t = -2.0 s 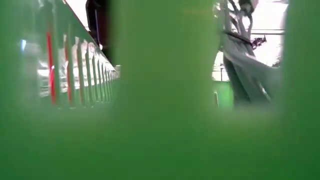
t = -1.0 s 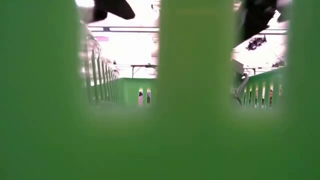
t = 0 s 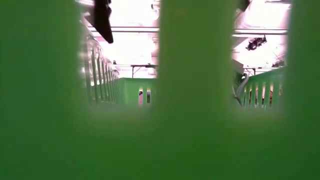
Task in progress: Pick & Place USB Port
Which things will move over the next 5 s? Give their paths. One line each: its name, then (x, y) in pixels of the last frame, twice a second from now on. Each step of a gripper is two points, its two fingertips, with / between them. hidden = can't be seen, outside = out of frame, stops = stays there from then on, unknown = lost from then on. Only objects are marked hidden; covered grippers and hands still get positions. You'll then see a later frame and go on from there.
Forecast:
red bundled cable: hidden hidden hidden hidden hidden hidden (116, 13) (117, 16) (114, 54) hidden hidden
left gripper: (111, 42)/(95, 30) (142, 64)/(135, 59) (141, 99)/(136, 96) (141, 99)/(137, 97) (142, 99)/(138, 98) (124, 68)/(123, 65) (102, 30)/(105, 24) outside (87, 55)/(93, 50) outside outside

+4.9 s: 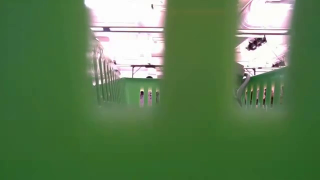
thin dark cable: hidden hidden hidden hidden hidden hidden (142, 99) (126, 75) (127, 31) hidden hidden
left gripper: outside outside outside (126, 69)/(122, 66) (126, 80)/(122, 77) (125, 92)/(122, 90) (125, 100)/(122, 98) (116, 73)/(113, 70) (126, 26)/(122, 26) outside outside

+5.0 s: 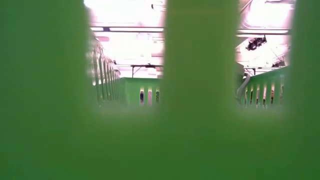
grey USB hub with cable: hidden hidden hidden hidden hidden (261, 22) (245, 74) (235, 89) stops
right gripper: outside outside outside outside outside outside (158, 12)/(253, 31) outside outside (200, 58)/(220, 58) (200, 65)/(220, 65)

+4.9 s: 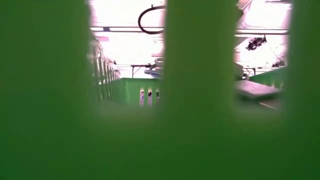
right gripper: (200, 62)/(220, 62) (200, 78)/(220, 78) (210, 71)/(230, 71) (220, 65)/(239, 65) outside outside outside outside outside (219, 63)/(231, 61) (215, 81)/(226, 81)

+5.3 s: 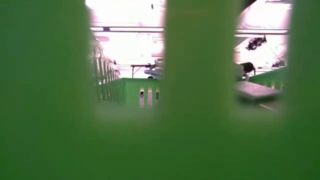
right gripper: (213, 93)/(222, 93) outside outside outside (218, 95)/(225, 95) (227, 37)/(235, 35) outside outside outside outside outside

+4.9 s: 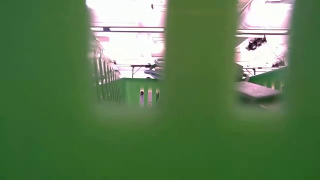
left gripper: outside outside outside outside outside (147, 39)/(143, 37) (139, 53)/(135, 51) (131, 67)/(127, 64) (123, 76)/(121, 74) (127, 80)/(123, 77) (127, 84)/(123, 82)

